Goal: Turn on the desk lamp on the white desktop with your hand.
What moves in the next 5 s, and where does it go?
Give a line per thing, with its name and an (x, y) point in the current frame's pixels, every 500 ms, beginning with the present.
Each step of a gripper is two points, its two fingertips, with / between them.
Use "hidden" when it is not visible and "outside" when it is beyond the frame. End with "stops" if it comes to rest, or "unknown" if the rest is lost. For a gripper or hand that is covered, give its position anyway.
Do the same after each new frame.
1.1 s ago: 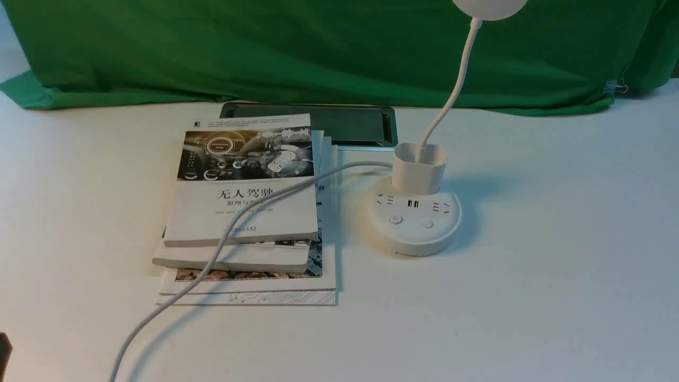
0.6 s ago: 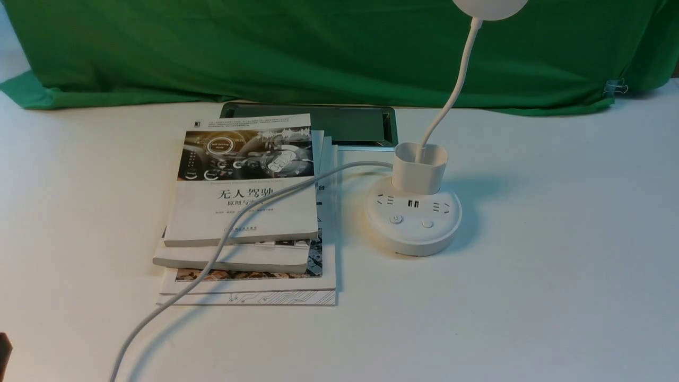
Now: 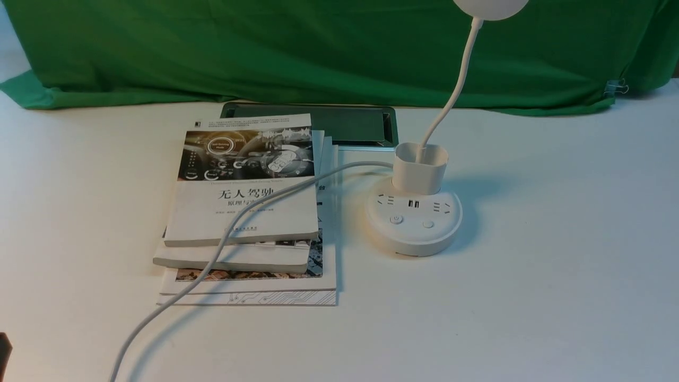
robot's right gripper: outside outside outside outside (536, 177)/(538, 175) (451, 211)/(453, 210) (432, 211)/(434, 210) (431, 217)/(432, 216) (426, 223)/(428, 222) (440, 168)/(443, 166) (549, 159)/(554, 157)

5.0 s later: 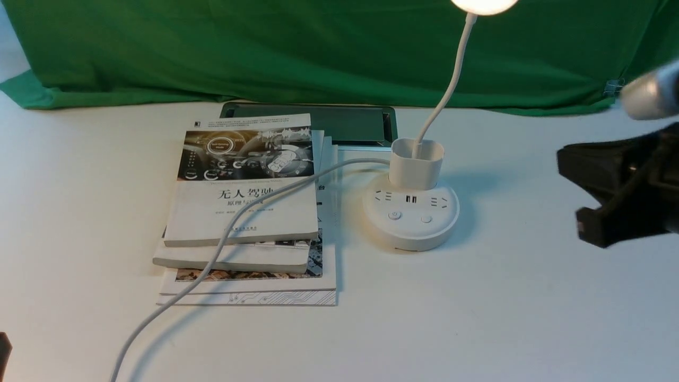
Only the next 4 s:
robot's right gripper: (555, 162)/(560, 159) (664, 245)/(674, 240) outside outside outside stops

